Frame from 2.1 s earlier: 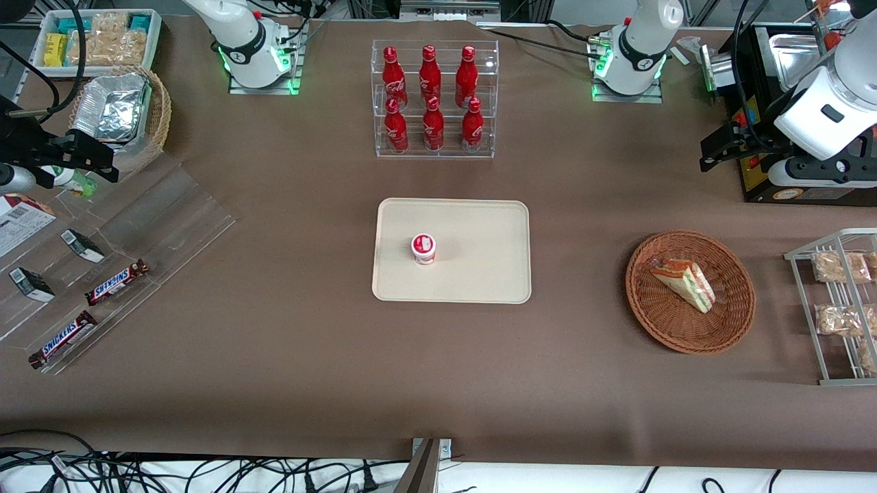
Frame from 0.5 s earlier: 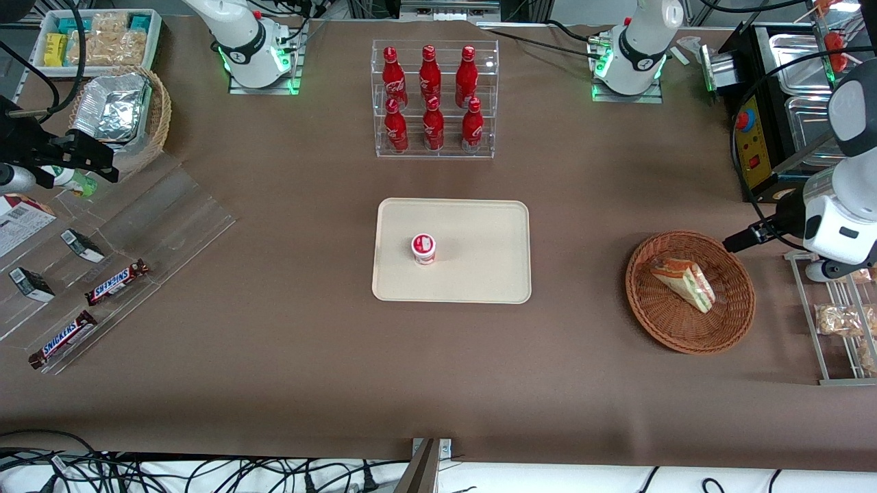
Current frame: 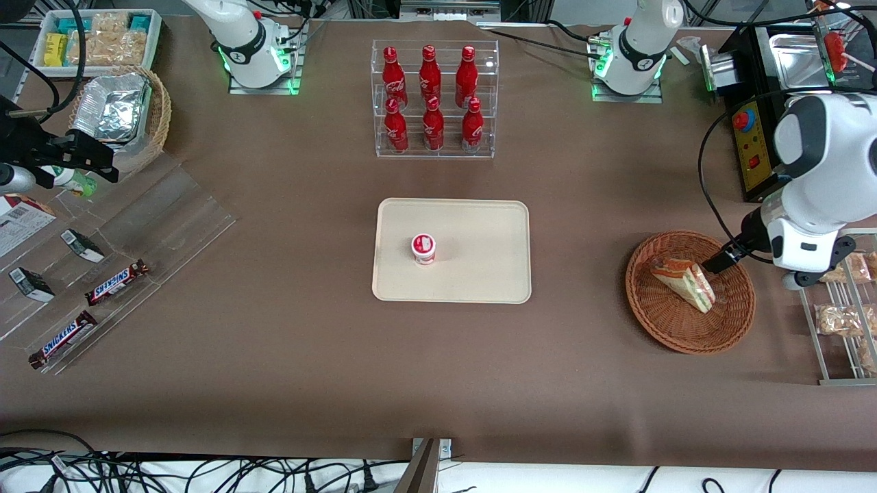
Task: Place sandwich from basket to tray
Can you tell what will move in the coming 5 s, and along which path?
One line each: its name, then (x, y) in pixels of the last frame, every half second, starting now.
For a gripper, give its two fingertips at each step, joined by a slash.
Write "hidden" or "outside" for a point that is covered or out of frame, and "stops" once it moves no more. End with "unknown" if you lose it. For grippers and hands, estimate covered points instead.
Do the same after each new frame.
wrapped triangular sandwich: (687, 283) (687, 283) (687, 283) (687, 283) (687, 283) (690, 285) (695, 287) (699, 287) (697, 269) (640, 247) (572, 226)
gripper: (709, 267)/(740, 242) (698, 272)/(724, 245) (686, 283)/(709, 257) (679, 289)/(702, 263) (673, 293)/(696, 268) (677, 288)/(688, 277) (686, 289)/(691, 284) (693, 284)/(699, 279) (697, 264)/(704, 260) (638, 242)/(645, 240) (569, 218)/(577, 218)

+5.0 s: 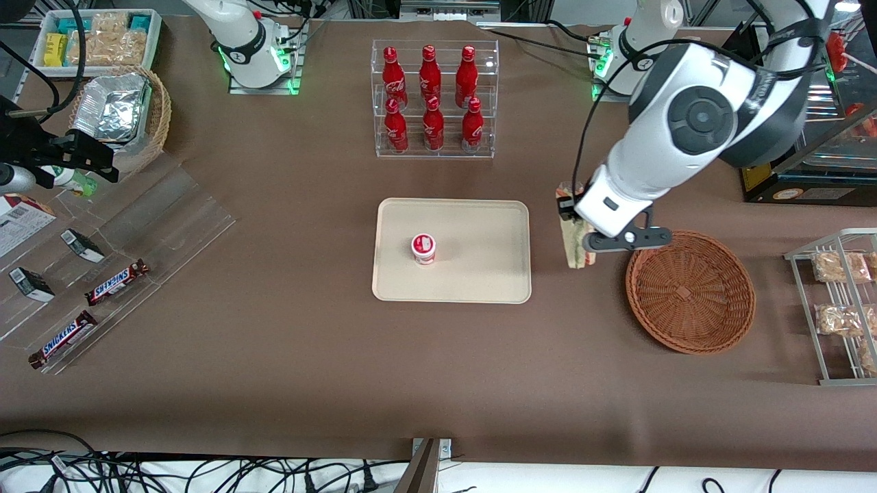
wrapped triangular sandwich: (575, 227) (536, 215) (511, 217) (493, 231) (488, 239) stops
gripper: (573, 219)/(580, 219) (532, 202)/(539, 203) (504, 202)/(511, 203) (485, 220)/(491, 221) (483, 229)/(489, 230) (481, 233)/(487, 234) (476, 234)/(496, 236) (472, 248)/(511, 248) (545, 265)/(589, 254) (590, 264)/(635, 248) (641, 240)/(689, 230)

